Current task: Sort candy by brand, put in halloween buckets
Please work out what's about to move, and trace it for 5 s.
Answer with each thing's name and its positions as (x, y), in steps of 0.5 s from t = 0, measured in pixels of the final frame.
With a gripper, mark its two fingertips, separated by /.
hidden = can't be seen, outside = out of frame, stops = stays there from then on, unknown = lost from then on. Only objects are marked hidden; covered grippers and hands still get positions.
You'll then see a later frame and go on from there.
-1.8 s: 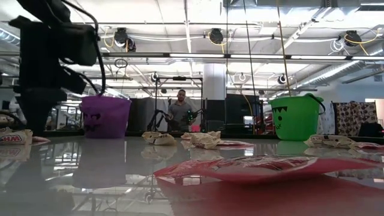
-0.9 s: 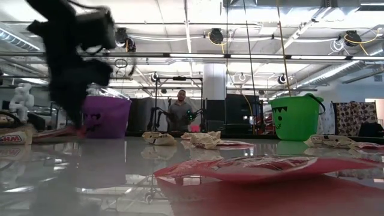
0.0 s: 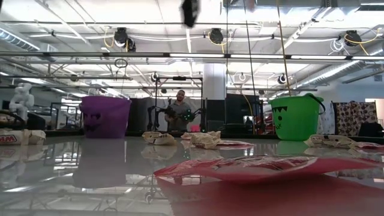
robot's left gripper: outside outside outside outside outside (238, 93)/(241, 91) (197, 113)/(203, 113) (183, 136)/(189, 138) (185, 135)/(189, 137) (179, 139)/(181, 140) (174, 126)/(176, 126)

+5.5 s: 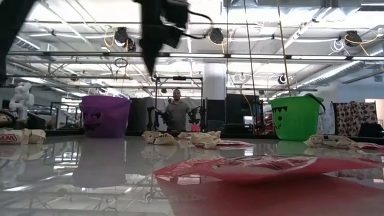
robot's left gripper: (150, 76)/(150, 75) (67, 85)/(66, 80) outside outside outside (34, 80)/(33, 80) outside outside outside outside outside

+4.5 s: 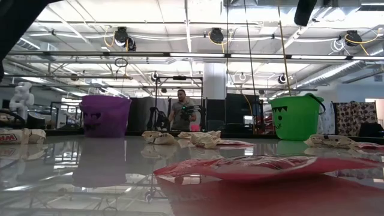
red candy packet: (264, 168) (264, 168) (264, 168) (264, 168) (266, 159) (271, 137) (273, 134) (273, 144) (273, 154) (273, 158) (266, 159)
robot's left gripper: outside outside (266, 80)/(269, 68) (300, 106)/(310, 96) (305, 133)/(322, 134) (292, 197)/(295, 202) (292, 158)/(292, 158) (350, 55)/(351, 55) outside (327, 81)/(332, 73) (303, 160)/(306, 171)

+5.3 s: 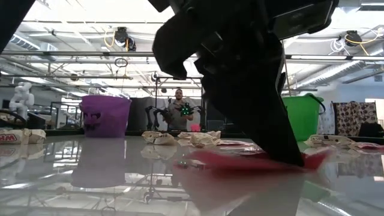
red candy packet: (255, 161) (280, 64) hidden hidden hidden hidden hidden hidden hidden hidden hidden
red candy packet: (232, 143) (232, 143) (232, 143) (232, 143) (232, 143) (232, 143) (232, 143) (232, 143) (232, 143) (233, 142) (236, 137)
beige Whoppers packet: (208, 137) (208, 137) (208, 137) (208, 137) (208, 137) (208, 137) (208, 137) (208, 137) (208, 137) (211, 136) (221, 130)
robot's left gripper: (290, 168)/(289, 175) (313, 62)/(313, 62) outside outside outside outside (265, 55)/(267, 54) (228, 108)/(232, 108) (233, 124)/(237, 125) (235, 147)/(240, 151) (242, 138)/(243, 138)

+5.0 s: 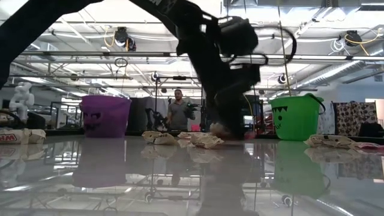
beige Whoppers packet: (221, 130) (224, 133) (228, 137) (232, 141) stops
robot's left gripper: (242, 138)/(243, 138) (275, 39)/(275, 38) outside outside outside outside (303, 1)/outside (218, 69)/(222, 63) (198, 80)/(201, 76) (200, 80)/(201, 76) (195, 83)/(200, 80)
robot's right gripper: outside outside outside outside outside outside outside outside outside outside (278, 34)/(278, 43)

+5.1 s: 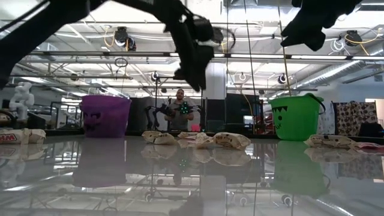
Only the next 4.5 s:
red candy packet: (193, 137) (193, 137) (193, 137) hidden hidden hidden (190, 130) (231, 89) (290, 43) (317, 20)
robot's left gripper: (198, 91)/(204, 89) (190, 135)/(197, 134) (192, 140)/(200, 138) (193, 140)/(200, 137) (190, 140)/(193, 141) (180, 138)/(182, 139) (180, 137)/(180, 137) (202, 111)/(202, 110) (281, 61)/(281, 60) (313, 34)/(314, 33)
robot's right gripper: (280, 36)/(280, 45) (283, 33)/(281, 43) (282, 32)/(281, 43) (282, 32)/(281, 43) (281, 31)/(281, 42) (281, 31)/(281, 42) (282, 31)/(282, 43) (292, 44)/(291, 54) (305, 68)/(307, 73) (313, 75)/(314, 78)

